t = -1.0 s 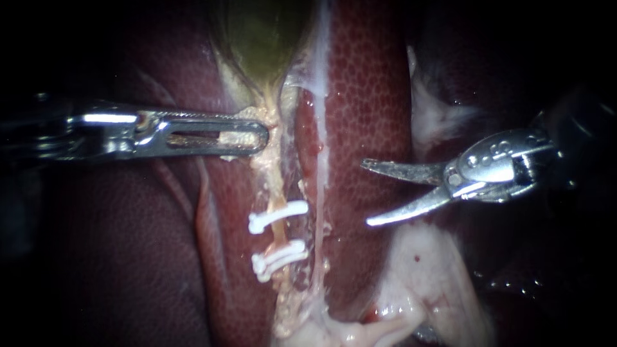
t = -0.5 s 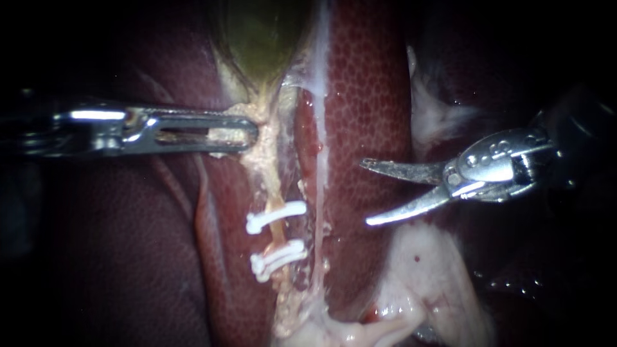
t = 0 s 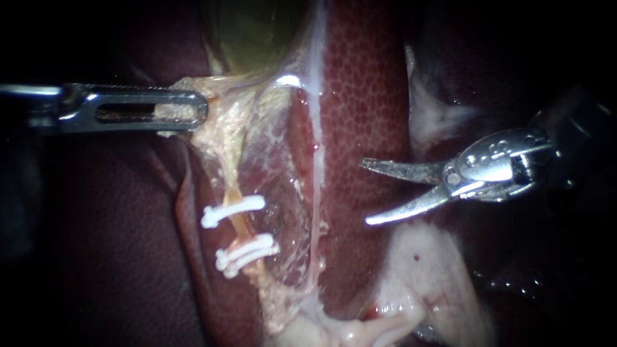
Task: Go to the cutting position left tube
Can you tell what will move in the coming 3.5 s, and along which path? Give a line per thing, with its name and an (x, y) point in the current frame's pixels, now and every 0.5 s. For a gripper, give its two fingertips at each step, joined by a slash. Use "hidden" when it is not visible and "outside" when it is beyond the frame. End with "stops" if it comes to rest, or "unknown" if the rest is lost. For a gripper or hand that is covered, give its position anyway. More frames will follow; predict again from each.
right gripper: (362, 162)/(365, 222) (340, 173)/(345, 230) (285, 199)/(282, 250) (252, 215)/(242, 261) (237, 220)/(224, 265) (220, 223)/(205, 267) (199, 220)/(186, 262) (179, 219)/(172, 262)

